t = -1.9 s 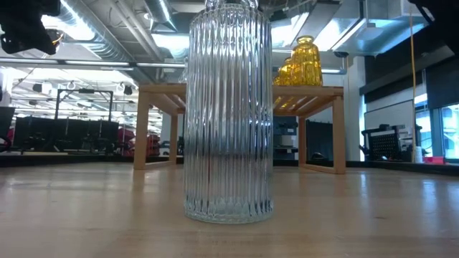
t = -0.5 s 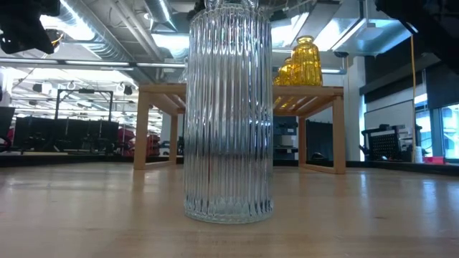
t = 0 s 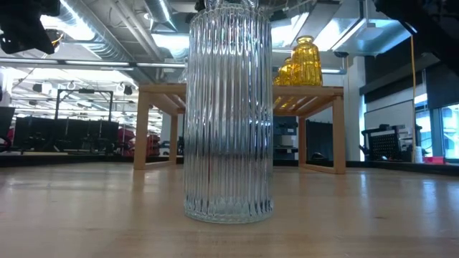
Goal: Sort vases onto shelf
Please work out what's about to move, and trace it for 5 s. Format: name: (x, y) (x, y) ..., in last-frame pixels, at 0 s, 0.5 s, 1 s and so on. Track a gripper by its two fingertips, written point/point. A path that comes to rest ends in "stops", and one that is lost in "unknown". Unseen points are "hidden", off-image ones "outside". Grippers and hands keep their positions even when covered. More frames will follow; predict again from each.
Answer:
robot's left gripper: (54, 52)/(54, 51) (53, 52)/(53, 51) (32, 17)/(31, 15) outside outside outside outside outside outside outside outside
robot's right gripper: (210, 66)/(210, 66) (211, 53)/(211, 53) outside outside outside outside outside outside outside outside outside/(329, 4)

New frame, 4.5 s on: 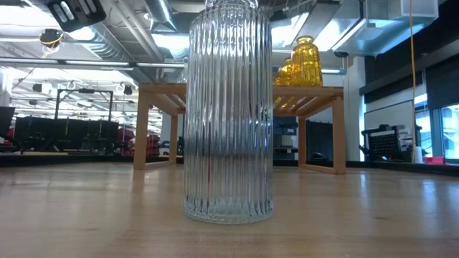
square clear textured vase: hidden hidden hidden (190, 58) (182, 62) (189, 65) (189, 65) (189, 65) (185, 66) (178, 67) (179, 67)
robot's right gripper: outside outside/(329, 4) (222, 10)/(224, 14) (191, 37)/(193, 40) (183, 42)/(186, 44) (183, 42)/(189, 47) (193, 18)/(197, 23) (208, 48)/(208, 48) (201, 60)/(201, 60) (194, 59)/(194, 59) (207, 48)/(207, 48)

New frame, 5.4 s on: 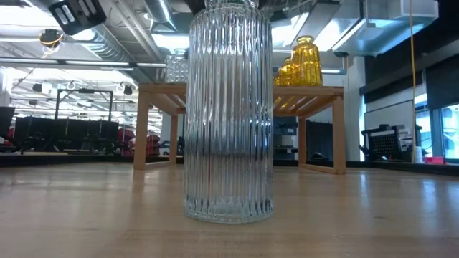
tall clear ribbed vase: (229, 106) (229, 106) (229, 106) (229, 106) (218, 106) (198, 105) (191, 97) (190, 79) (192, 34) (199, 44) (205, 54)
robot's left gripper: outside outside outside (75, 50)/(75, 50) (162, 83)/(162, 83) (112, 142)/(112, 142) (180, 76)/(180, 76) (185, 87)/(185, 87) (142, 75)/(142, 75) (96, 64)/(96, 64) (83, 81)/(83, 81)
robot's right gripper: (189, 54)/(189, 54) (186, 55)/(186, 55) outside outside (256, 32)/(262, 85) outside/(248, 77) (183, 33)/(198, 89) (171, 51)/(183, 84) outside/(182, 11) (192, 3)/(205, 12) (200, 38)/(214, 44)

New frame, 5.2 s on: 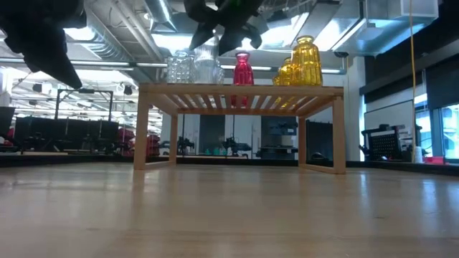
tall red ribbed vase: hidden hidden hidden hidden hidden (0, 47) (154, 121) (179, 125) (196, 96) (226, 54) (249, 54)
robot's left gripper: (79, 88)/(79, 88) (77, 88)/(77, 88) (70, 89)/(70, 89) outside outside outside (154, 150)/(154, 150) (161, 143)/(161, 143) (131, 116)/(131, 116) (97, 97)/(97, 97) (107, 105)/(107, 105)
robot's right gripper: (197, 45)/(210, 51) (193, 45)/(214, 54) (196, 9)/(218, 21) outside/(239, 0) outside outside/(196, 26) (177, 60)/(185, 79) (149, 102)/(168, 117) (147, 98)/(163, 111) (214, 9)/(229, 19) (233, 46)/(247, 51)

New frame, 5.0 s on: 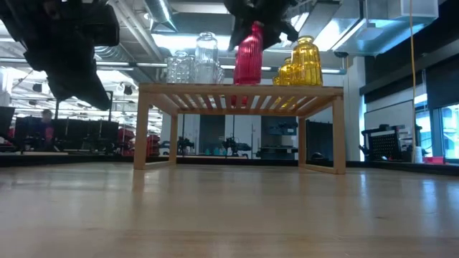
robot's left gripper: (107, 105)/(107, 105) (110, 108)/(110, 108) (112, 107)/(112, 107) (113, 105)/(113, 105) (117, 106)/(117, 106) (118, 106)/(118, 106) (136, 85)/(136, 85) outside outside (125, 13)/(125, 13) (128, 40)/(128, 40)
robot's right gripper: (233, 46)/(247, 51) (232, 52)/(246, 57) (227, 45)/(248, 53) (244, 1)/(256, 11) (245, 24)/(245, 24) (242, 37)/(242, 37) (231, 1)/(231, 1) outside outside outside (377, 8)/(377, 8)

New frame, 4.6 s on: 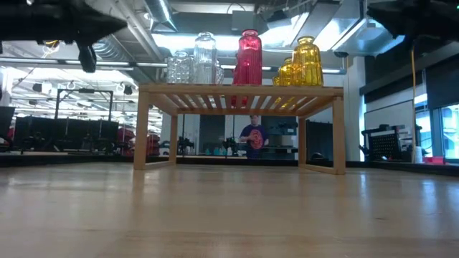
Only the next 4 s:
robot's left gripper: (126, 22)/(126, 22) (127, 42)/(127, 42) (127, 63)/(127, 63) (124, 81)/(124, 81) stops
robot's right gripper: (371, 2)/(371, 2) (373, 15)/(373, 15) (364, 64)/(364, 64) (371, 80)/(371, 80) (371, 80)/(371, 80) (412, 60)/(412, 60) outside outside outside

